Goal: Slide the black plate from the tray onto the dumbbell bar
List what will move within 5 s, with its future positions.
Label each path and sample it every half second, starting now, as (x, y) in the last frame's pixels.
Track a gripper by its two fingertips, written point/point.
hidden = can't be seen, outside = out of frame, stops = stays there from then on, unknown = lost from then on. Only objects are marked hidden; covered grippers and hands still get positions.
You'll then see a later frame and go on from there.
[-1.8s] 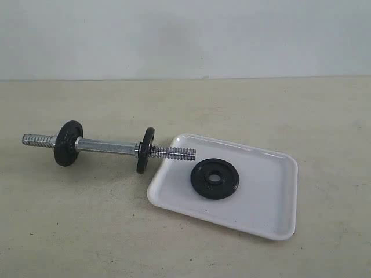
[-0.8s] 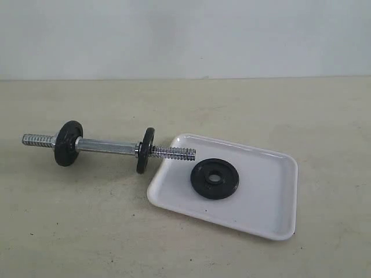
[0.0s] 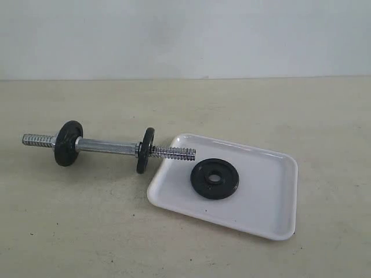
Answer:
robot's left gripper: outside outside outside outside outside outside outside outside outside/(59, 48) outside/(39, 17) outside

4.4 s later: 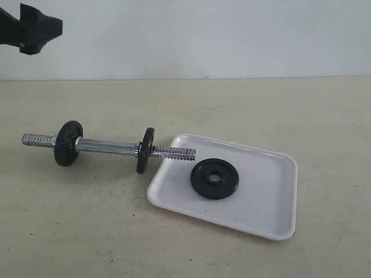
robot's left gripper: outside/(57, 24) outside/(73, 7) outside/(183, 34) outside (85, 56)/(114, 109) (107, 91)/(123, 146) (91, 67)/(121, 122) (88, 69)/(124, 119) (82, 69)/(112, 124) (89, 110)/(98, 164) (122, 102)/(118, 154)

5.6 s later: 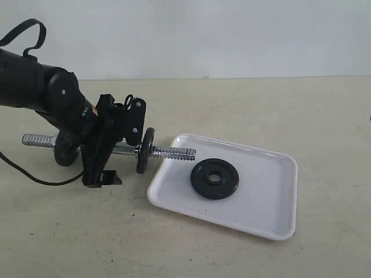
robot's left gripper: (126, 134)/(119, 183) (130, 131)/(126, 179) (134, 126)/(130, 174) (133, 127)/(131, 174) (133, 127)/(131, 174) (133, 126)/(132, 173) (135, 120)/(135, 167) (135, 119)/(136, 166) (134, 119)/(137, 166) (134, 138)/(135, 159) (134, 145)/(135, 157)

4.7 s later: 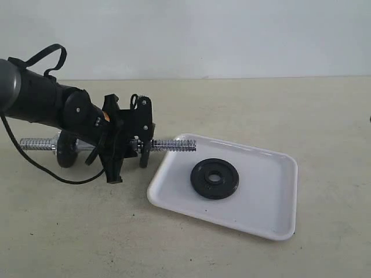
chrome dumbbell bar with black plates: (108, 145) (106, 148) (106, 148) (105, 150) (100, 153) (98, 152) (95, 156) (96, 164) (102, 167) stops
robot's left gripper: (134, 143)/(135, 156) (134, 145)/(135, 157) (134, 145)/(135, 157) (133, 145)/(135, 156) (129, 142)/(134, 153) (126, 138)/(132, 148) (119, 143)/(125, 153) (120, 152)/(124, 163) (133, 155)/(137, 165) stops

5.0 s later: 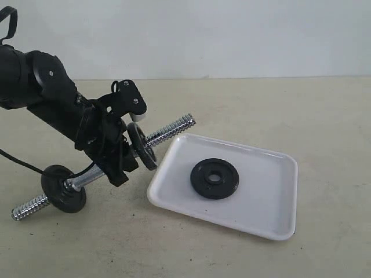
chrome dumbbell bar with black plates: (104, 167) (104, 167) (104, 167) (104, 167) (104, 167) (100, 165) (89, 161) (78, 157) (72, 154) stops
robot's left gripper: (133, 155)/(137, 166) (133, 155)/(137, 166) (133, 155)/(137, 166) (133, 155)/(137, 166) (133, 155)/(137, 166) (133, 155)/(137, 166) (130, 154)/(134, 165) (104, 141)/(109, 151) (99, 140)/(104, 149) stops
robot's right gripper: outside (242, 47)/(290, 33) (366, 49)/outside (280, 159)/(328, 142) (268, 146)/(316, 129) (216, 187)/(256, 152) (194, 186)/(232, 153) (188, 182)/(226, 150) (183, 176)/(220, 144) (199, 184)/(235, 154) (191, 193)/(226, 163)

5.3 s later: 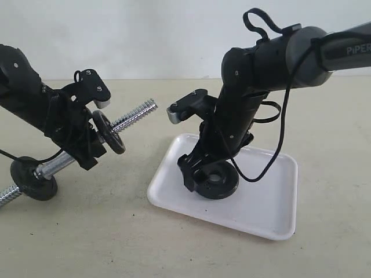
black weight plate: (214, 178) (214, 178) (214, 178) (214, 178) (214, 179) (215, 179) (215, 179) (215, 179) (216, 168) (217, 138) (239, 87)
robot's left gripper: (99, 142)/(104, 151) (99, 142)/(104, 151) (99, 142)/(104, 151) (99, 142)/(104, 151) (98, 143)/(103, 153) (98, 143)/(103, 153) (98, 143)/(103, 153) (98, 143)/(103, 153) (98, 144)/(103, 154) (105, 149)/(108, 160) (106, 148)/(108, 159)
robot's right gripper: (189, 188)/(223, 158) (195, 196)/(228, 166) (196, 193)/(228, 161) (196, 194)/(228, 162) (199, 203)/(231, 171) (198, 202)/(230, 171) (198, 202)/(230, 171) (201, 201)/(227, 173) (204, 202)/(230, 174) (198, 147)/(227, 132) (225, 87)/(243, 90)

